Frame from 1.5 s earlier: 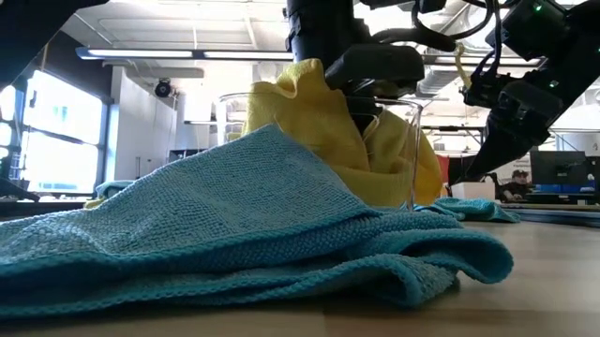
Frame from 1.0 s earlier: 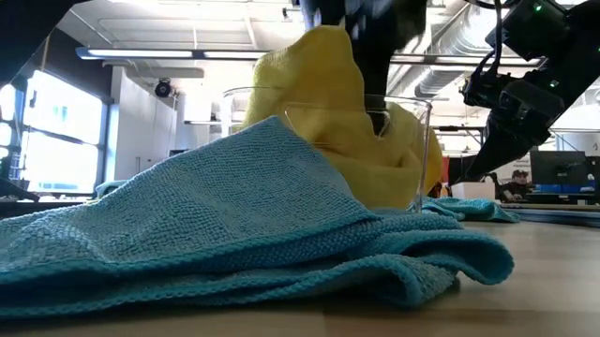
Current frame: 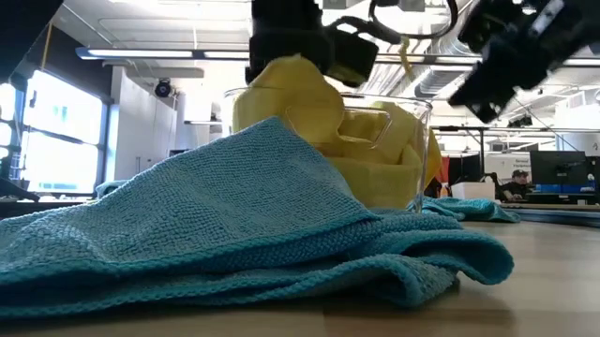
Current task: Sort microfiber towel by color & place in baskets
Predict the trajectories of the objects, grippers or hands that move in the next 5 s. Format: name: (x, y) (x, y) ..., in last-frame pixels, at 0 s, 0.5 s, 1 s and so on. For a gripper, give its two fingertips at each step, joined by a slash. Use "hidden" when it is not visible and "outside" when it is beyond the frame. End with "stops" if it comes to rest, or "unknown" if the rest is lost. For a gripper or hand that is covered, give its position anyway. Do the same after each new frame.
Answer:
clear plastic basket: (327, 158) (331, 159) (335, 160) (338, 161) (337, 160) (335, 160) (334, 159) (334, 159) (334, 159) (336, 159) (340, 160)
robot's left gripper: (287, 170)/(287, 170) (304, 146)/(304, 146) (274, 123)/(274, 123) (270, 110)/(270, 110) (219, 67)/(219, 67) (142, 40)/(142, 40) (101, 88)/(101, 88) (123, 97)/(123, 97) (133, 108)/(133, 108) (134, 112)/(134, 112) (126, 117)/(126, 117)
robot's right gripper: (451, 103)/(451, 103) (409, 95)/(409, 95) (410, 102)/(410, 102) (348, 102)/(348, 102) (313, 160)/(313, 160) (305, 210)/(305, 210) (296, 101)/(299, 106) (298, 76)/(306, 96) (294, 165)/(304, 173) (292, 145)/(304, 154) (320, 76)/(325, 84)

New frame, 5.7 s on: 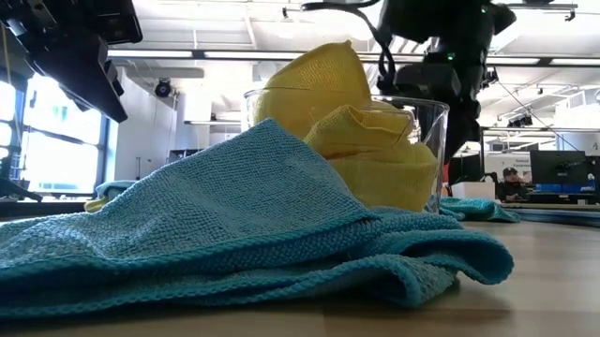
clear plastic basket: (345, 160) (321, 159) (297, 159) (274, 158) (262, 158) stops
yellow microfiber towel: (340, 133) (317, 132) (293, 131) (271, 130) (260, 128) stops
crumpled teal towel: (456, 210) (456, 210) (456, 210) (456, 210) (456, 210) (456, 210) (454, 210) (448, 209) (442, 209) (429, 196) (343, 111)
robot's left gripper: (126, 119)/(126, 119) (123, 119)/(123, 119) (117, 119)/(117, 119) (112, 119)/(112, 119) (113, 119)/(113, 119) (126, 123)/(126, 123) (148, 136)/(148, 136) (154, 137)/(154, 137) (161, 131)/(161, 131) (162, 103)/(162, 103) (167, 96)/(167, 96)
robot's right gripper: (423, 179)/(423, 179) (388, 172)/(388, 172) (350, 160)/(350, 160) (369, 161)/(369, 161) (385, 157)/(385, 157) (394, 159)/(394, 159) (393, 181)/(400, 182) (403, 204)/(429, 201) (414, 232)/(434, 228) (424, 199)/(424, 200) (345, 72)/(345, 72)

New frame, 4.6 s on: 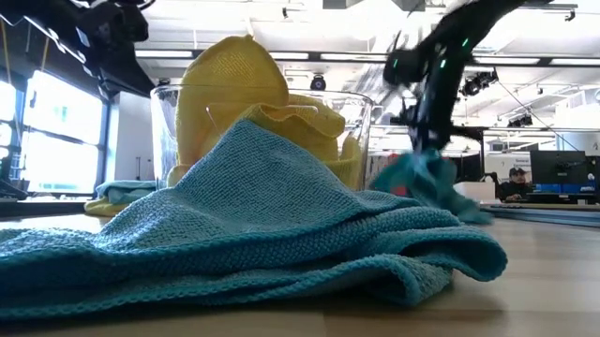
crumpled teal towel: (425, 189) (322, 92) (292, 112) hidden hidden hidden hidden hidden hidden hidden hidden
robot's left gripper: (162, 98)/(162, 98) (168, 98)/(168, 98) (168, 98)/(168, 98) (168, 98)/(168, 98) (167, 98)/(167, 98) (167, 98)/(167, 98) (167, 98)/(167, 98) (167, 99)/(167, 99) (167, 99)/(167, 99) (168, 103)/(168, 103) (170, 115)/(170, 115)
robot's right gripper: (417, 176)/(418, 176) (331, 60)/(331, 60) (298, 85)/(298, 85) (291, 141)/(291, 141) (280, 180)/(280, 180) (279, 189)/(288, 191) (270, 139)/(289, 146) (298, 131)/(312, 133) (295, 146)/(298, 147) (286, 151)/(295, 153) (280, 183)/(297, 186)

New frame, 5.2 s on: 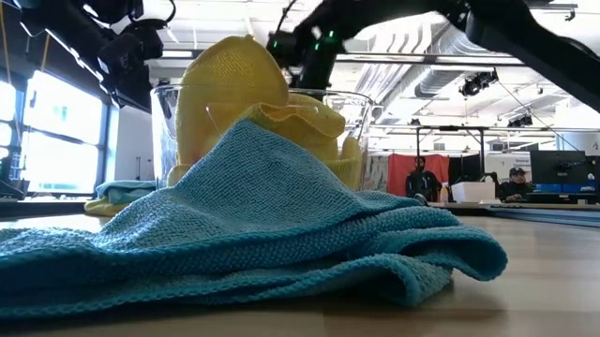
folded teal towel: (139, 192) (139, 192) (139, 192) (138, 192) (138, 192) (141, 185) hidden (282, 66) hidden hidden hidden
robot's left gripper: (170, 117)/(170, 117) (170, 117)/(170, 117) (176, 113)/(176, 113) (169, 149)/(178, 147) (140, 196)/(156, 196) (161, 164)/(161, 164) (219, 69)/(219, 69) (273, 33)/(273, 33) (270, 91)/(270, 91) (293, 145)/(293, 145) (288, 172)/(288, 172)
robot's right gripper: (281, 151)/(298, 156) (318, 137)/(332, 136) (361, 127)/(372, 131) (383, 127)/(393, 133) (388, 133)/(396, 136) stops

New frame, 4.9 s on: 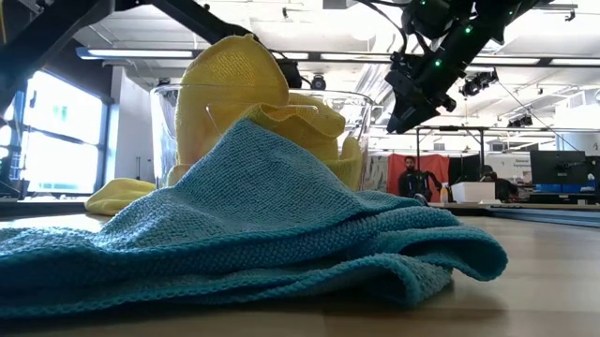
robot's left gripper: (287, 166)/(287, 166) (292, 186)/(292, 186) (291, 168)/(294, 167) (275, 131)/(278, 131) (269, 144)/(269, 144) (277, 184)/(276, 184) (274, 193)/(273, 195) (273, 152)/(273, 153) (225, 144)/(228, 142) (219, 171)/(223, 169) (269, 148)/(271, 144)

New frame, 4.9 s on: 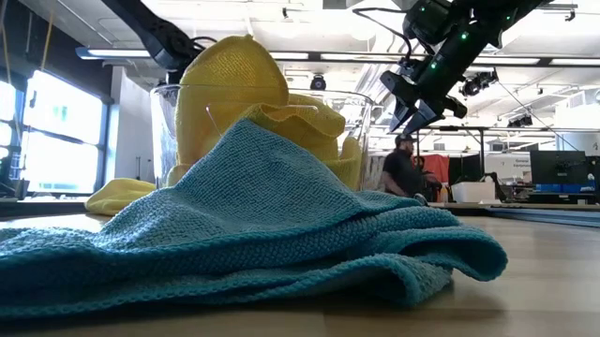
robot's left gripper: (263, 148)/(265, 144) (277, 172)/(279, 169) (268, 207)/(269, 205) (274, 186)/(275, 185) (282, 164)/(284, 162) (280, 148)/(282, 146) (291, 143)/(292, 140) (286, 138)/(287, 136) (257, 117)/(258, 115) (223, 139)/(227, 136) (217, 144)/(221, 141)
robot's right gripper: (390, 131)/(402, 135) (390, 131)/(402, 135) (390, 131)/(402, 135) (390, 131)/(402, 135) (390, 131)/(402, 135) (390, 131)/(402, 135) (390, 131)/(402, 135) (390, 131)/(402, 135) (345, 118)/(355, 124) (295, 123)/(301, 126) (291, 176)/(293, 176)

